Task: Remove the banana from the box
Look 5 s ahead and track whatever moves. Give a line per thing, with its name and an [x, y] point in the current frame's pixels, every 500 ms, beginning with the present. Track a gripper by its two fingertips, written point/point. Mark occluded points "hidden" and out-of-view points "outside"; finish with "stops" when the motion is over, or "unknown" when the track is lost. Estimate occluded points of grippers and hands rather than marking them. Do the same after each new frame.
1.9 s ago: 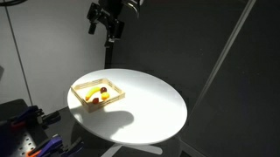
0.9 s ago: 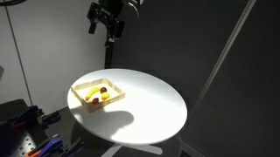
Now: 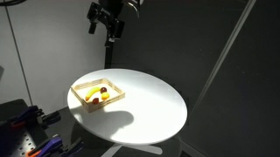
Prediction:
gripper: [106, 46]/[91, 34] [106, 47]/[91, 35] [105, 46]/[90, 35] [107, 46]/[92, 37] [108, 48]/[93, 41] [108, 51]/[93, 46] [107, 57]/[93, 52] [105, 64]/[91, 60] [101, 71]/[88, 68] [94, 75]/[82, 71] [93, 76]/[80, 72]

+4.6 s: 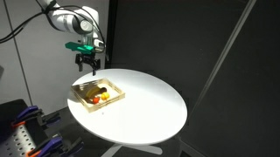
gripper: [93, 75]/[81, 72] [93, 76]/[80, 72] [93, 76]/[80, 73] [92, 78]/[80, 75] [91, 80]/[78, 77] [91, 84]/[79, 81] [93, 86]/[83, 82] [95, 88]/[85, 85] [96, 91]/[86, 87] [95, 92]/[86, 89] [95, 94]/[86, 91]

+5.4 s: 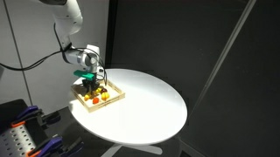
yellow banana: [92, 93] [92, 92] [93, 87] [94, 83] [95, 81] [99, 80] [105, 81] [110, 83] [113, 89] [115, 96] [118, 103]
gripper: [92, 95]/[88, 93] [91, 94]/[87, 93] [91, 89]/[87, 88] [92, 85]/[88, 84] [94, 82]/[90, 81] [97, 81]/[93, 80] [103, 81]/[98, 80] [108, 85]/[103, 83] [112, 91]/[107, 89] [114, 99]/[109, 97] [117, 107]/[112, 104]

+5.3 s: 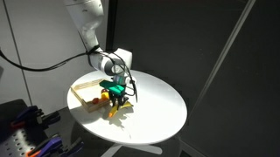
gripper: [118, 110]/[114, 107] [120, 112]/[115, 110] [120, 114]/[116, 112] [123, 114]/[113, 109] [121, 112]/[110, 106] [118, 106]/[107, 100] [116, 99]/[105, 94] [110, 93]/[99, 89] [108, 87]/[96, 83] [105, 83]/[94, 78] [99, 82]/[88, 77]

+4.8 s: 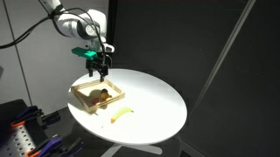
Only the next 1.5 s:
gripper: [102, 82]/[91, 77] [93, 80]/[83, 75] [90, 78]/[79, 73] [89, 77]/[78, 72]

